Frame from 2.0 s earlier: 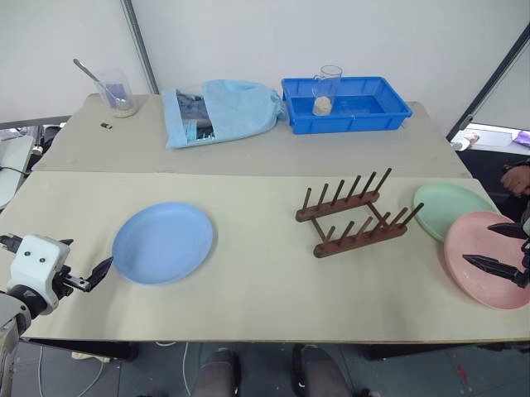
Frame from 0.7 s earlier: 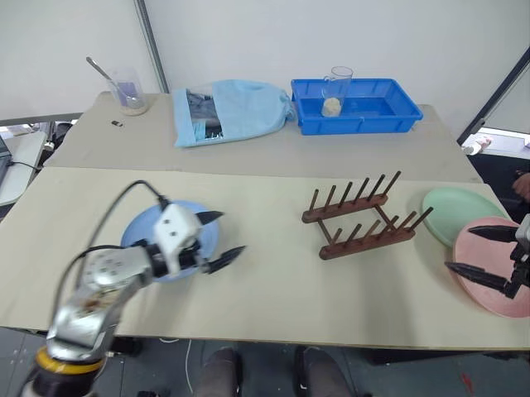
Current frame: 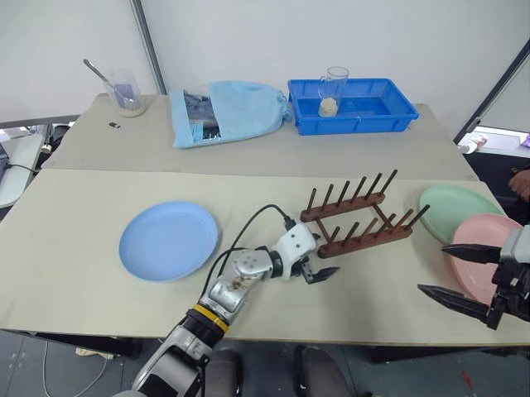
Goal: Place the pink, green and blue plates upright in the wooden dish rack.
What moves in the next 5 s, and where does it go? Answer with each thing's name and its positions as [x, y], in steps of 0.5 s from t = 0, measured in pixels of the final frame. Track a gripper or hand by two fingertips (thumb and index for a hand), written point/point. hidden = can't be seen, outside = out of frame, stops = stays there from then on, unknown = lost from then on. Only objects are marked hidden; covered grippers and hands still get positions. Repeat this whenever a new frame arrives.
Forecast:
wooden dish rack: [359, 218] [365, 222] [370, 234] [370, 234] [370, 234] [366, 224] [364, 213] stops
left gripper: [321, 237]/[340, 267] [329, 246]/[336, 259] [326, 251]/[329, 265] [315, 233]/[316, 270] [330, 279]/[333, 284] [328, 251]/[332, 256] [321, 236]/[325, 241] [327, 252]/[330, 256] [315, 231]/[314, 271] [319, 228]/[318, 277] [321, 226]/[320, 274]
right gripper: [441, 249]/[417, 285] [438, 263]/[415, 300] [439, 281]/[416, 318] [431, 285]/[409, 321] [409, 284]/[405, 289] [397, 254]/[394, 257] [393, 243]/[389, 246] [390, 249]/[387, 252] [424, 261]/[421, 260] [445, 257]/[438, 263] [453, 253]/[450, 258]

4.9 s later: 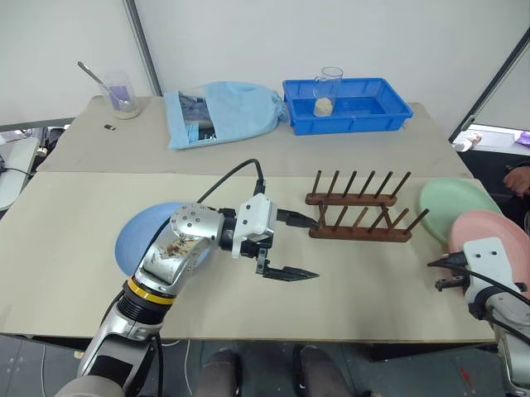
pink plate: [495, 257] [499, 239] [481, 115] [465, 132] [450, 148] [437, 162] [429, 168] [425, 181] [427, 188] stops
left gripper: [322, 227]/[320, 275] [317, 221]/[318, 269] [314, 189]/[320, 237] [313, 189]/[318, 237] [313, 189]/[317, 238] [312, 189]/[316, 239] [312, 193]/[313, 243] [313, 194]/[313, 244] [316, 201]/[315, 251] [322, 218]/[319, 270] [329, 234]/[322, 289]
right gripper: [450, 254]/[447, 259] [465, 251]/[461, 256] [470, 132]/[466, 134] [464, 142]/[459, 143] [457, 151]/[453, 153] [453, 160]/[448, 162] [447, 160]/[442, 162] [453, 154]/[444, 157] [473, 174]/[456, 184] [466, 190]/[447, 213] [458, 206]/[437, 241]

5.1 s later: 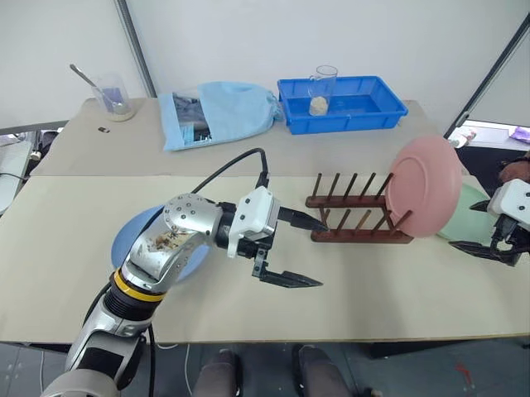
green plate: [458, 216] [454, 212] [472, 203] [480, 187] [434, 170] [388, 153] [387, 158] [389, 173] [383, 179] stops
left gripper: [330, 230]/[324, 285] [344, 231]/[336, 286] [337, 221]/[332, 276] [319, 209]/[317, 262] [304, 207]/[306, 256] [288, 204]/[294, 251] [287, 205]/[293, 252] [289, 205]/[294, 253] [268, 192]/[282, 235] [197, 206]/[212, 232] [135, 264]/[132, 275]
right gripper: [469, 208]/[448, 242] [438, 219]/[431, 236] [455, 220]/[452, 226] [472, 203]/[468, 207] [435, 181]/[431, 184] [398, 158]/[393, 160] [399, 158]/[394, 159] [406, 161]/[400, 163] [430, 120]/[409, 135] [373, 144]/[357, 180] [308, 182]/[306, 226]

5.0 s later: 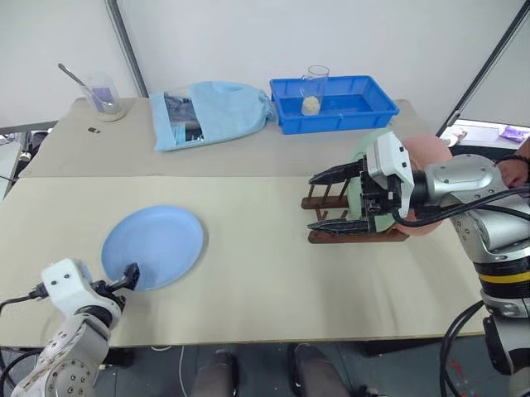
blue plate: [153, 247] [175, 230] [222, 178] [232, 174] [238, 179] [248, 93] [325, 117] [346, 155] [344, 172] [339, 186] [340, 189]
left gripper: [135, 264]/[132, 275] [145, 246]/[144, 253] [179, 182]/[179, 188] [186, 172]/[188, 178] [177, 162]/[189, 164] [181, 176]/[206, 200] [242, 188]/[258, 227] [260, 194]/[266, 241] [263, 196]/[267, 244] [247, 199]/[254, 244] [214, 205]/[229, 242]
right gripper: [308, 182]/[306, 226] [286, 188]/[288, 233] [253, 197]/[254, 234] [244, 199]/[248, 211] [249, 202]/[251, 207] [258, 132]/[252, 136] [327, 147]/[321, 149] [349, 171]/[343, 172] [348, 175]/[342, 177] [366, 174]/[352, 185] [411, 167]/[381, 197]
human hand: [493, 172]/[499, 180] [490, 173]/[495, 181] [488, 171]/[493, 179] [488, 170]/[494, 178] [478, 165]/[484, 173] [494, 173]/[499, 180] [487, 170]/[493, 177] [487, 169]/[493, 177] [488, 169]/[494, 177] [489, 170]/[494, 178] outside

